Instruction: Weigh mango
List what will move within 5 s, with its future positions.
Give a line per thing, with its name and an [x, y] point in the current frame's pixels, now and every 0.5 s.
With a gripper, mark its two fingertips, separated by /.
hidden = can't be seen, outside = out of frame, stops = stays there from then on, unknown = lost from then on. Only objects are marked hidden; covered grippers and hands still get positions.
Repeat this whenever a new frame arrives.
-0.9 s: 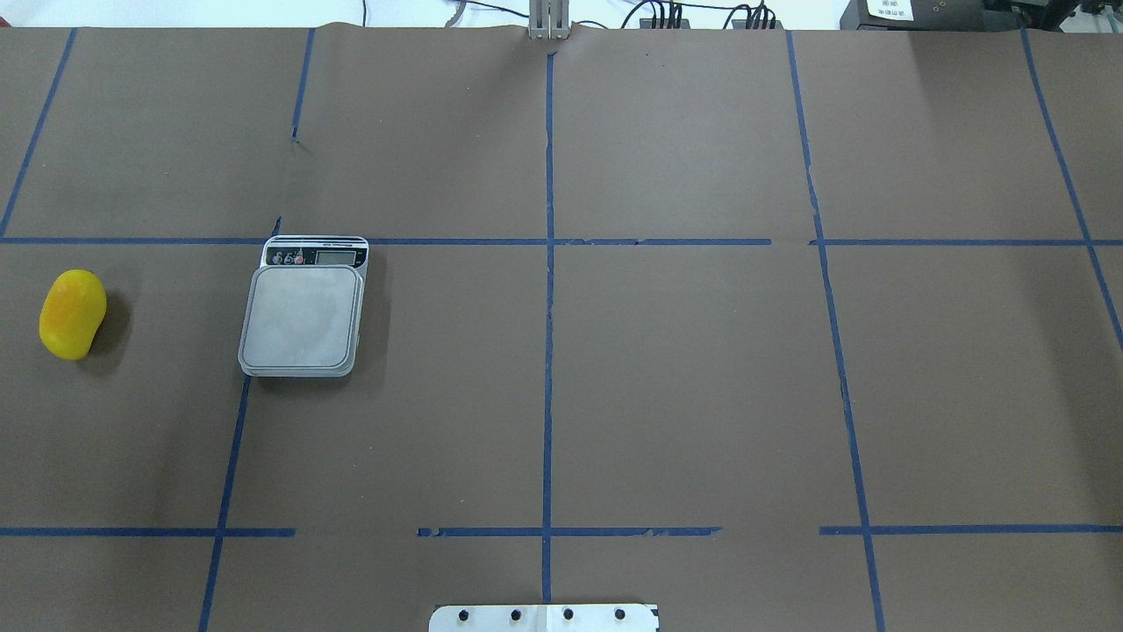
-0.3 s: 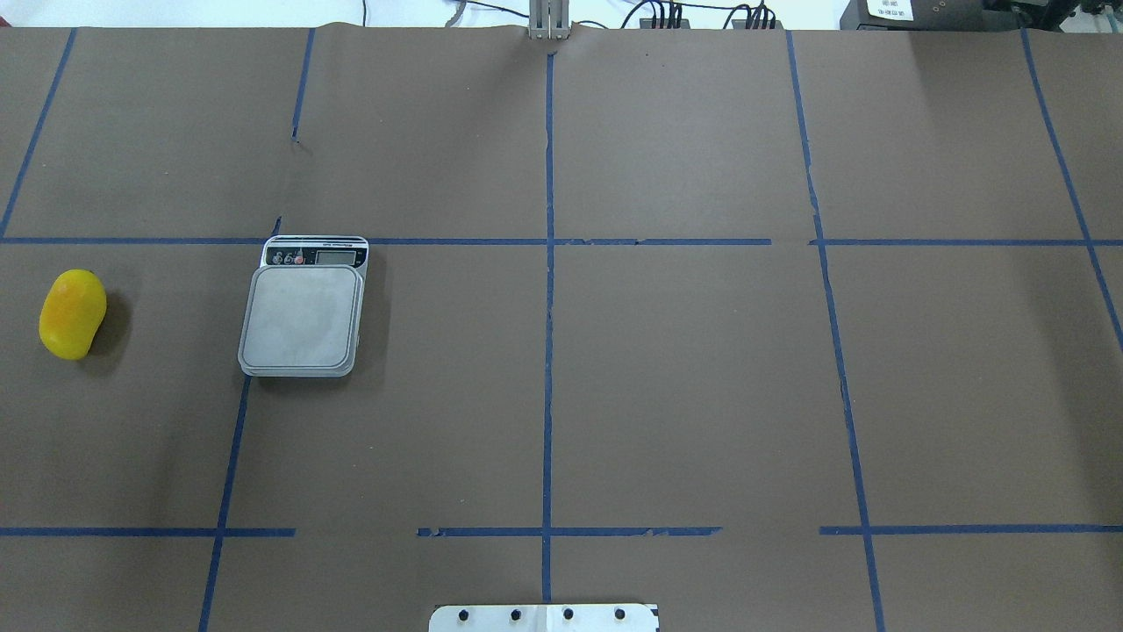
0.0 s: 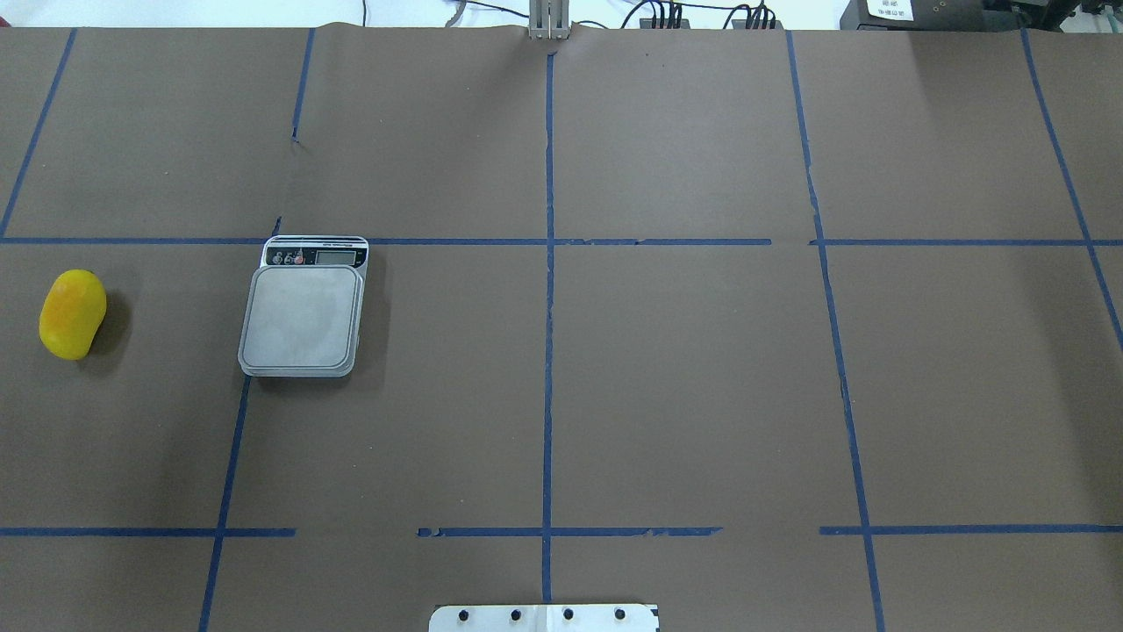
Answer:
yellow mango: [72, 314] [72, 314] [72, 314] [72, 314] [72, 314] [75, 309] [96, 303] [162, 295] [227, 287] [269, 288] [280, 300]
robot's left gripper: outside outside outside/[19, 279] [14, 304]/[76, 309] [44, 310]/[104, 315] [54, 320]/[109, 325] [69, 309]/[106, 313] [87, 274]/[130, 276] [210, 275]/[251, 271] [264, 306]/[304, 302] [253, 303]/[311, 299]

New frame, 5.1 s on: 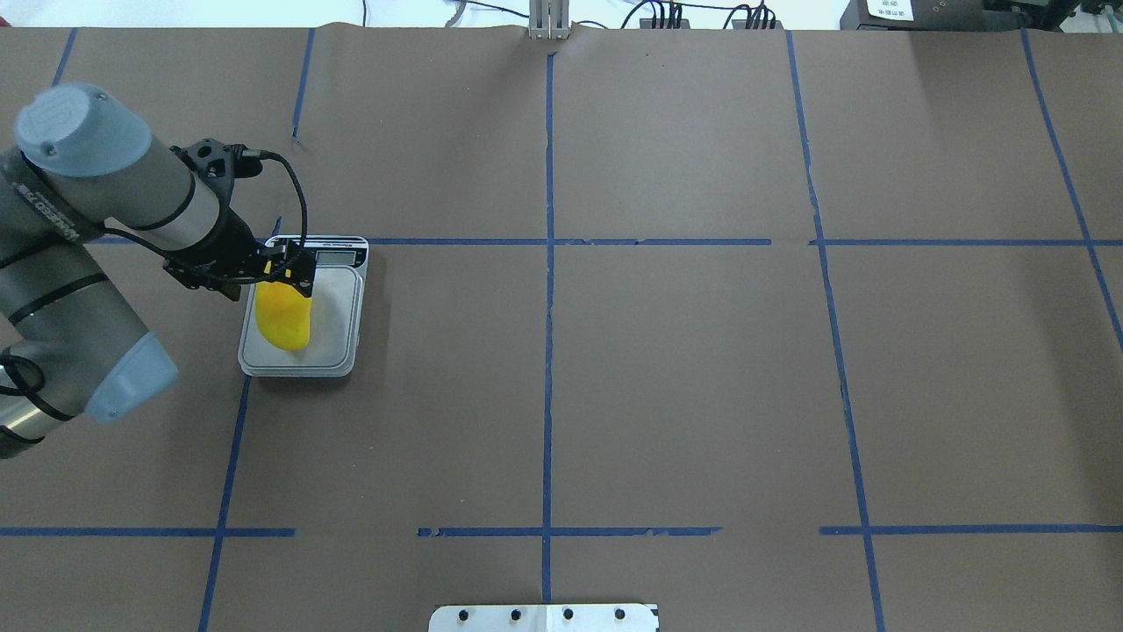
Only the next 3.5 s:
robot's left gripper: [238, 288]/[303, 284] [89, 191]/[161, 196] outside outside outside stops

